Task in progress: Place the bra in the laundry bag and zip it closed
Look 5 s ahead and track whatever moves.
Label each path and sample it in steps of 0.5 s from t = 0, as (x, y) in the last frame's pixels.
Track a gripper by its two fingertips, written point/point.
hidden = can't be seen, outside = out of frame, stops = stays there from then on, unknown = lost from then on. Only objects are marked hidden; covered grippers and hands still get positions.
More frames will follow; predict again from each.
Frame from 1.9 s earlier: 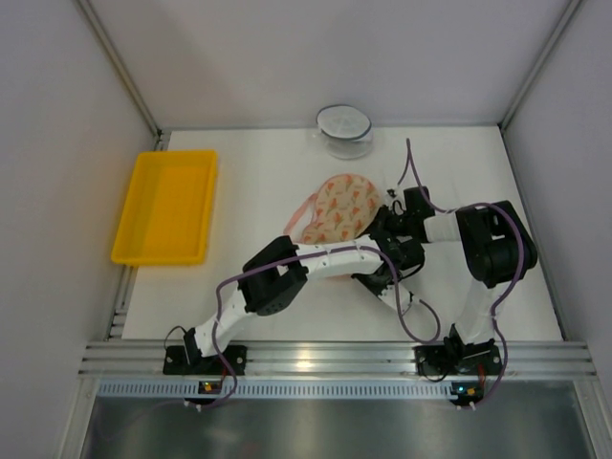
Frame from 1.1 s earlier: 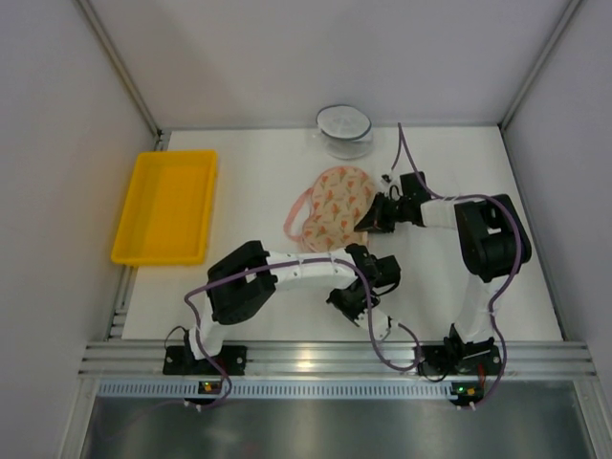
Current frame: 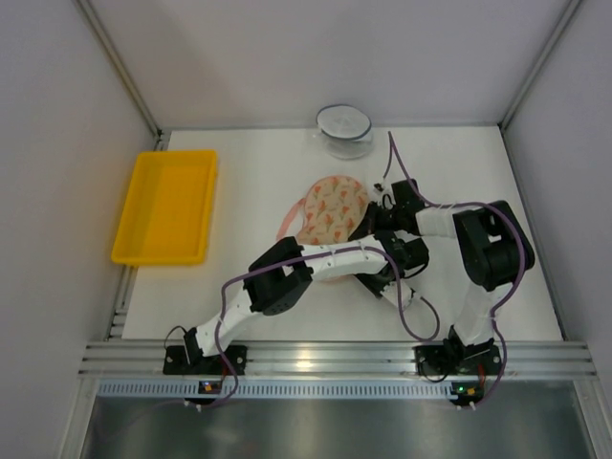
peach patterned laundry bag: (333, 228) (333, 227) (333, 229) (333, 231) (331, 236) (328, 239) (326, 241) (326, 240) (323, 246) (322, 250) (325, 251)
robot's left gripper: (365, 262)/(355, 272) (355, 272)/(355, 272) (344, 293)/(344, 293) (360, 288)/(360, 288) (362, 286)/(362, 286) (351, 297)/(351, 297) (353, 302)/(353, 302) (368, 292)/(368, 292) (368, 290)/(368, 290) (360, 296)/(360, 296) (377, 290)/(377, 290)
robot's right gripper: (349, 240)/(349, 240) (351, 240)/(351, 240) (351, 241)/(351, 241) (352, 233)/(366, 238) (359, 258)/(360, 259) (361, 257)/(361, 258) (358, 247)/(369, 251) (365, 263)/(378, 270) (367, 260)/(367, 260) (364, 244)/(373, 248) (368, 264)/(384, 274)

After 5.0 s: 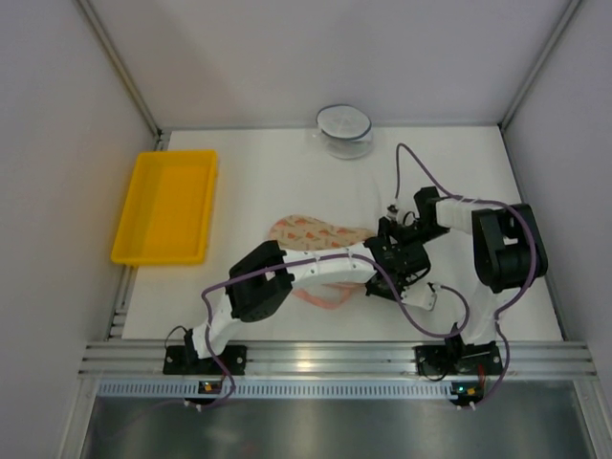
peach patterned laundry bag: (325, 251) (322, 253) (321, 258) (332, 268) (332, 267) (340, 262) (345, 260) (346, 257) (343, 246) (344, 250) (340, 244)
robot's left gripper: (377, 290)/(377, 290) (368, 294)/(368, 294) (362, 296)/(362, 296) (382, 288)/(382, 288) (376, 288)/(376, 288) (358, 301)/(358, 301) (377, 288)/(377, 288) (385, 283)/(385, 283) (367, 305)/(367, 305) (381, 302)/(381, 302) (385, 289)/(385, 289)
robot's right gripper: (367, 263)/(383, 273) (371, 256)/(371, 256) (370, 244)/(376, 246) (381, 257)/(395, 267) (377, 259)/(377, 259) (382, 239)/(387, 242) (386, 251)/(399, 261) (373, 263)/(375, 264) (371, 243)/(371, 243) (373, 237)/(385, 244) (373, 268)/(380, 273)

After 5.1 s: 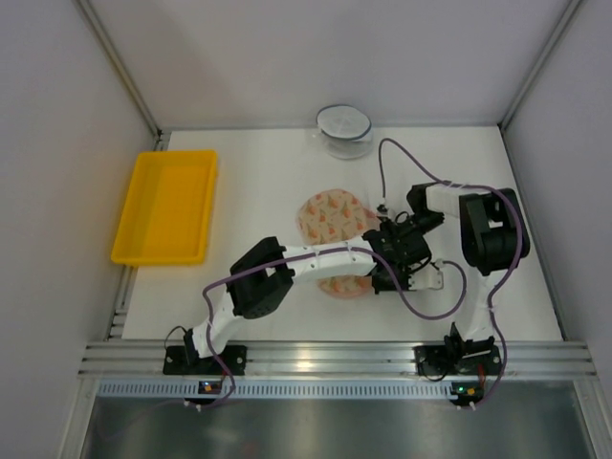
peach patterned laundry bag: (338, 243) (331, 245) (332, 257) (331, 255) (324, 256) (331, 268) (329, 268) (329, 262) (368, 228) (423, 186) (435, 150)
robot's left gripper: (384, 289)/(384, 289) (367, 301)/(367, 301) (387, 299)/(387, 299) (394, 287)/(394, 287) (373, 300)/(373, 300) (388, 292)/(388, 292) (387, 288)/(387, 288) (380, 290)/(380, 292) (378, 260)/(384, 292) (348, 209)/(364, 234) (324, 193)/(345, 213)
robot's right gripper: (374, 269)/(375, 270) (373, 255)/(373, 255) (375, 243)/(391, 252) (382, 269)/(383, 270) (378, 257)/(379, 257) (380, 261)/(393, 270) (377, 267)/(377, 267) (380, 267)/(380, 267) (417, 248)/(417, 248) (462, 205)/(462, 205) (468, 173)/(468, 173)

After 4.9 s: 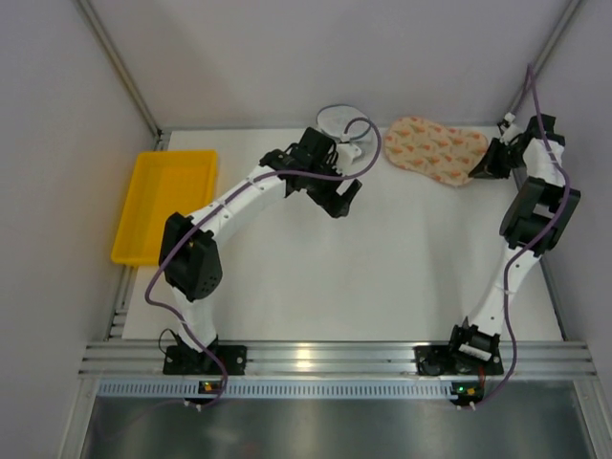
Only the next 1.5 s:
robot's left gripper: (327, 194)/(347, 214) (312, 194)/(334, 214) (296, 178)/(320, 191) (276, 189)/(300, 196)
robot's right gripper: (469, 177)/(469, 177) (463, 156)/(483, 161) (464, 148)/(492, 152) (402, 230)/(424, 225)

